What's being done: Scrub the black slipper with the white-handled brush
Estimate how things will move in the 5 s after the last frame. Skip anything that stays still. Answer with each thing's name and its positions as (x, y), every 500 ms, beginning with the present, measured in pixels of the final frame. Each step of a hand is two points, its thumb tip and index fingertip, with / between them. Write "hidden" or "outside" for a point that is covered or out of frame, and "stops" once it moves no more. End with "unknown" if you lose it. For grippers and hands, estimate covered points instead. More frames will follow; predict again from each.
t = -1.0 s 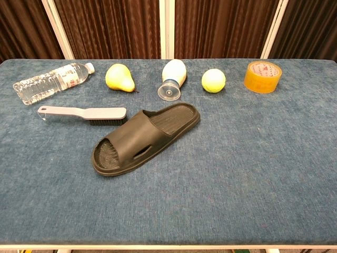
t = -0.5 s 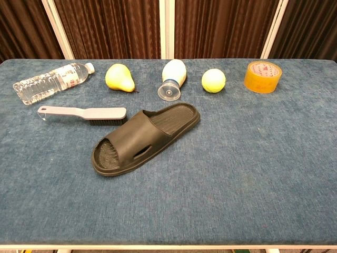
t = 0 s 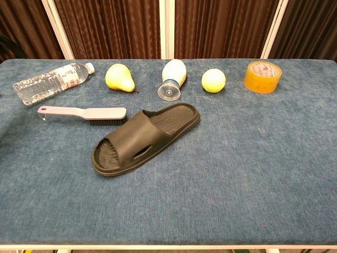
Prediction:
white-handled brush: (87, 114) (87, 114) (87, 114) (87, 115) (86, 115) (86, 113) (83, 92) (74, 67) (73, 96) (76, 110) (90, 104)
left robot hand: outside (42, 123)/(61, 102) (56, 128)/(67, 112) (64, 131)/(69, 119) (66, 136)/(68, 126) (68, 137)/(61, 122) (72, 116)/(56, 102) (54, 89)/(50, 83) (45, 108)/(42, 106) (47, 119)/(45, 116) (64, 114)/(62, 111)
right robot hand: outside outside outside outside outside outside outside outside (261, 123)/(221, 71) (203, 127)/(163, 92) (184, 131)/(151, 107)

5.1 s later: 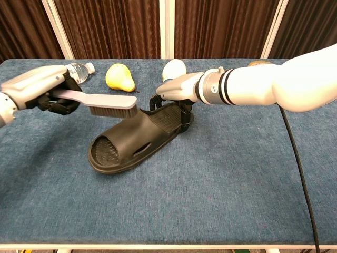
white-handled brush: (93, 103) (98, 119) (103, 123) (104, 113) (101, 126) (99, 112) (90, 132) (71, 128) (49, 111) (54, 118) (55, 120)
left robot hand: (67, 112)/(65, 109) (74, 132)/(72, 128) (84, 136)/(81, 132) (86, 126)/(84, 122) (85, 142)/(82, 138) (82, 127)/(80, 124) (76, 150)/(74, 147) (53, 143)/(51, 140) (32, 125)/(33, 120) (44, 127)/(47, 104) (54, 123)/(57, 74)
right robot hand: (182, 131)/(152, 110) (183, 131)/(153, 110) (183, 131)/(153, 110) (185, 130)/(155, 109) (184, 130)/(154, 109) (184, 130)/(154, 110) (184, 130)/(154, 110) (186, 127)/(152, 103) (220, 98)/(180, 54) (265, 70)/(229, 13) outside

